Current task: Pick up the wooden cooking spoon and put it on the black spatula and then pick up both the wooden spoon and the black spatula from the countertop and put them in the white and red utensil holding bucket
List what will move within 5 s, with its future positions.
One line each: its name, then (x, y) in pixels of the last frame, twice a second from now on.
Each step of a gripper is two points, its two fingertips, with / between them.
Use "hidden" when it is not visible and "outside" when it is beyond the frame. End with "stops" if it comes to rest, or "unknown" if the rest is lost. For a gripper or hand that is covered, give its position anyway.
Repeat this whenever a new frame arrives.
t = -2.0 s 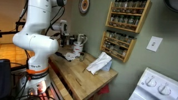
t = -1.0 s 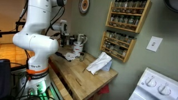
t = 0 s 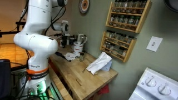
wooden cooking spoon: (65, 49) (65, 50) (65, 52) (64, 53) (63, 54) (63, 55) (62, 56) (61, 57) (61, 57) (61, 56) (62, 55)
gripper: (64, 48)/(64, 48) (65, 50)/(66, 50) (64, 52)/(65, 51) (63, 54)/(65, 54) (62, 56)/(63, 55) (62, 55)/(63, 55) (60, 57)/(64, 56) (59, 58)/(64, 56) (60, 58)/(63, 57) (61, 57)/(63, 56) (62, 56)/(63, 56)

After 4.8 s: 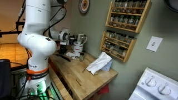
wooden cooking spoon: (61, 56) (64, 53) (64, 50) (65, 48) (67, 44) (69, 40) (70, 39) (71, 38) (73, 38) (74, 39) (74, 40)
black spatula: (63, 57) (63, 55) (64, 52) (65, 49) (67, 46) (69, 42) (71, 40) (72, 38) (73, 38) (74, 39) (74, 40)
gripper: (61, 57)/(63, 56) (63, 54)/(63, 54) (64, 52)/(65, 51) (65, 48)/(66, 48) (67, 44)/(68, 44) (68, 40)/(69, 40) (68, 37)/(69, 37) (69, 34)/(70, 34) (70, 32)/(70, 32) (70, 31)/(71, 31) (71, 32)/(72, 31)

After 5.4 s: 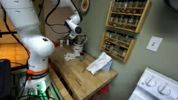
gripper: (72, 31)/(73, 31) (72, 32)/(73, 32) (73, 33)/(74, 33) (73, 36)/(74, 36) (74, 38)/(75, 38) (74, 39)/(75, 39) (74, 40)/(75, 40) (74, 41)/(75, 41) (73, 41)/(76, 41) (71, 41)/(77, 40) (72, 40)/(78, 39)

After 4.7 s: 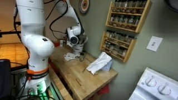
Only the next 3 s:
gripper: (71, 40)/(78, 40) (72, 40)/(78, 39) (70, 40)/(76, 39) (69, 38)/(75, 37) (70, 37)/(75, 34) (72, 35)/(75, 31) (73, 31)/(75, 26)

